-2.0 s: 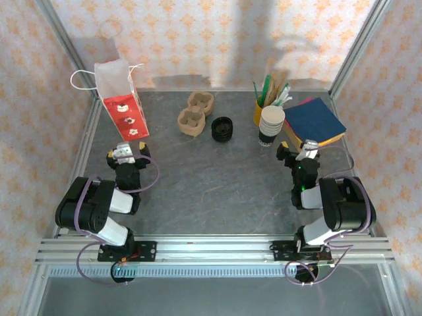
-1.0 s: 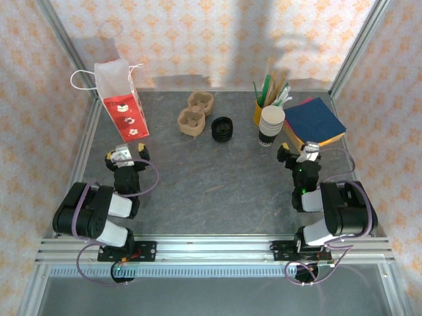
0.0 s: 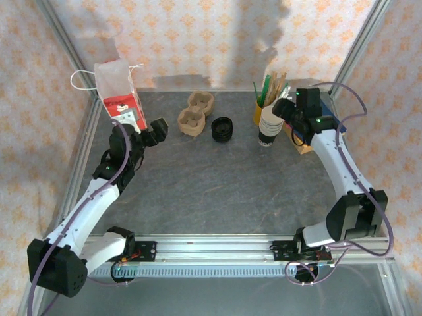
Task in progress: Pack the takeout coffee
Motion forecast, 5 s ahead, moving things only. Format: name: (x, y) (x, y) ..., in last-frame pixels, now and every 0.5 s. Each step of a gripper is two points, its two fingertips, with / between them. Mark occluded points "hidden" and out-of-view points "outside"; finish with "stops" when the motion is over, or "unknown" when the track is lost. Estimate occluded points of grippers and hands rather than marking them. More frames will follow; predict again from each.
black and white paper cup: (272, 118) (272, 118) (272, 118) (271, 118) (271, 118) (253, 128) (236, 139) (218, 149) (214, 161) (211, 167) (211, 167)
robot's left gripper: (139, 127)/(160, 120) (155, 128)/(177, 124) (156, 128)/(177, 125) (154, 131)/(176, 127) (155, 132)/(177, 128) (155, 132)/(177, 128) (146, 127)/(168, 121) (143, 128)/(165, 122) stops
robot's right gripper: (280, 108)/(296, 117) (280, 116)/(289, 120) (281, 117)/(286, 119) (282, 118)/(285, 120) (283, 118)/(284, 118) (287, 107)/(288, 107) (274, 98)/(274, 98) (232, 144)/(232, 144) (223, 159)/(223, 159) (222, 162)/(224, 162) (218, 157)/(225, 157)

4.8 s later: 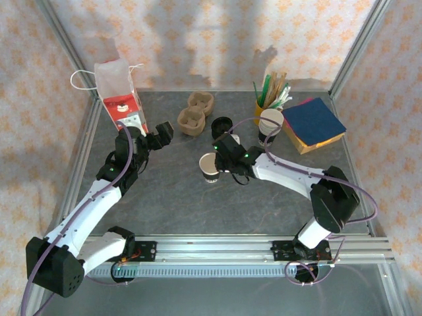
black plastic lid: (222, 126) (222, 126) (222, 126) (222, 126) (222, 126) (222, 126) (221, 126) (220, 126) (221, 121) (222, 111) (210, 122)
robot's left gripper: (144, 130)/(166, 123) (144, 130)/(166, 123) (143, 130)/(165, 124) (143, 131)/(165, 124) (144, 132)/(165, 125) (144, 132)/(166, 125) (145, 132)/(166, 126) (145, 133)/(167, 126) (145, 133)/(167, 126) (154, 130)/(175, 124) (185, 131)/(198, 124)
robot's right gripper: (220, 162)/(225, 162) (218, 135)/(229, 136) (230, 116)/(240, 118) (227, 120)/(236, 122) (227, 122)/(234, 124) (228, 122)/(233, 123) (228, 126)/(233, 127) (229, 126)/(231, 126) (231, 124)/(232, 125) (232, 113)/(233, 113) (216, 124)/(216, 124)

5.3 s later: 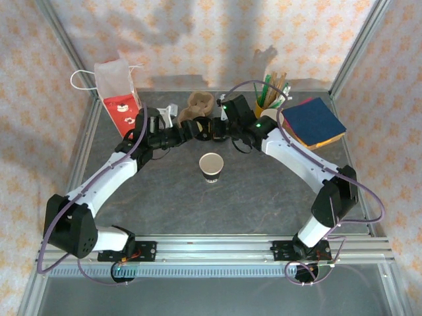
black plastic lid: (203, 128) (204, 130) (202, 130) (199, 133) (198, 138) (199, 140) (200, 141) (200, 142) (199, 141) (198, 127) (207, 142)
robot's left gripper: (192, 133)/(201, 127) (198, 131)/(201, 129) (197, 130)/(199, 129) (191, 133)/(193, 132) (191, 140)/(193, 139) (193, 143)/(194, 141) (193, 143)/(195, 142) (191, 144)/(197, 138) (162, 127)/(177, 117) (155, 124)/(168, 118) (162, 128)/(176, 122)
robot's right gripper: (212, 127)/(213, 127) (212, 128)/(214, 128) (218, 127)/(230, 122) (220, 141)/(230, 129) (216, 154)/(220, 142) (211, 149)/(214, 139) (209, 149)/(210, 140) (209, 146)/(210, 146) (211, 147)/(211, 147) (206, 136)/(206, 136) (223, 144)/(223, 144)

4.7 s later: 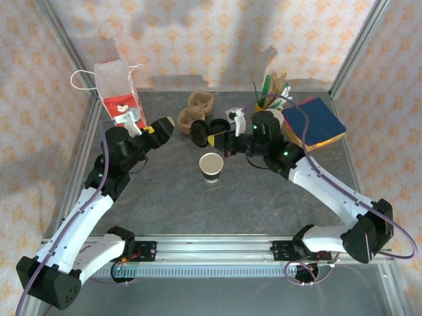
black plastic lid: (200, 133) (211, 147) (211, 155) (213, 159) (214, 160) (214, 161) (212, 161) stops
robot's left gripper: (157, 126)/(170, 119) (165, 129)/(178, 123) (165, 131)/(179, 125) (166, 132)/(179, 125) (165, 132)/(179, 125) (166, 134)/(179, 127) (167, 134)/(180, 128) (167, 135)/(181, 128) (171, 141)/(185, 134) stops
robot's right gripper: (210, 139)/(210, 139) (222, 150)/(222, 150) (221, 156)/(221, 156) (222, 162)/(222, 162) (223, 161)/(225, 163) (225, 163)/(227, 165) (223, 165)/(227, 167) (223, 162)/(229, 164) (221, 150)/(229, 152) (215, 154)/(222, 156) (214, 157)/(221, 158)

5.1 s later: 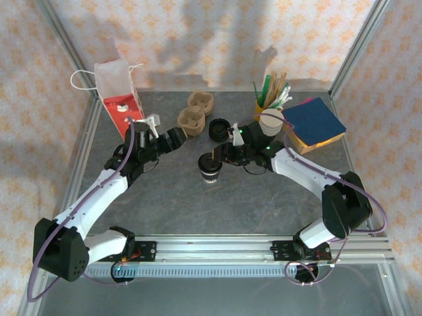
robot's left gripper: (170, 139)/(184, 133) (186, 152)/(200, 147) (193, 160)/(206, 156) (193, 162)/(205, 159) (194, 162)/(204, 160) (194, 162)/(204, 160) (191, 158)/(203, 156) (154, 135)/(170, 129) (144, 137)/(160, 129) stops
robot's right gripper: (214, 156)/(221, 158) (220, 154)/(231, 157) (218, 160)/(228, 163) (216, 161)/(226, 164) (217, 163)/(227, 165) (216, 163)/(225, 165) (216, 155)/(227, 157) (212, 152)/(226, 151) (202, 157)/(220, 154) (202, 161)/(220, 156) (202, 163)/(219, 158)

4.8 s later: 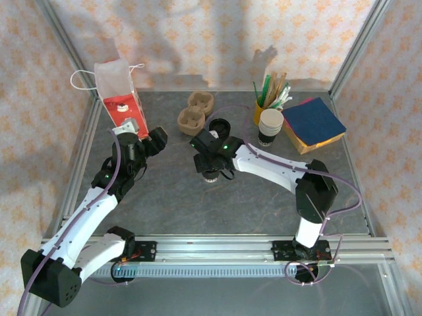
black and white paper cup: (210, 169) (210, 168) (209, 168) (212, 166) (230, 162) (254, 157) (276, 153) (292, 153) stops
black plastic lid: (210, 163) (209, 162) (209, 161) (212, 160) (231, 155) (255, 150) (277, 146) (293, 147) (297, 148) hidden hidden
robot's right gripper: (202, 164)/(220, 159) (201, 162)/(218, 157) (201, 162)/(218, 157) (201, 161)/(217, 157) (224, 155)/(241, 153) (253, 146)/(270, 147) (272, 144)/(289, 148) (290, 143)/(307, 149) (293, 144)/(311, 150) (292, 143)/(313, 150) (286, 117)/(306, 126)

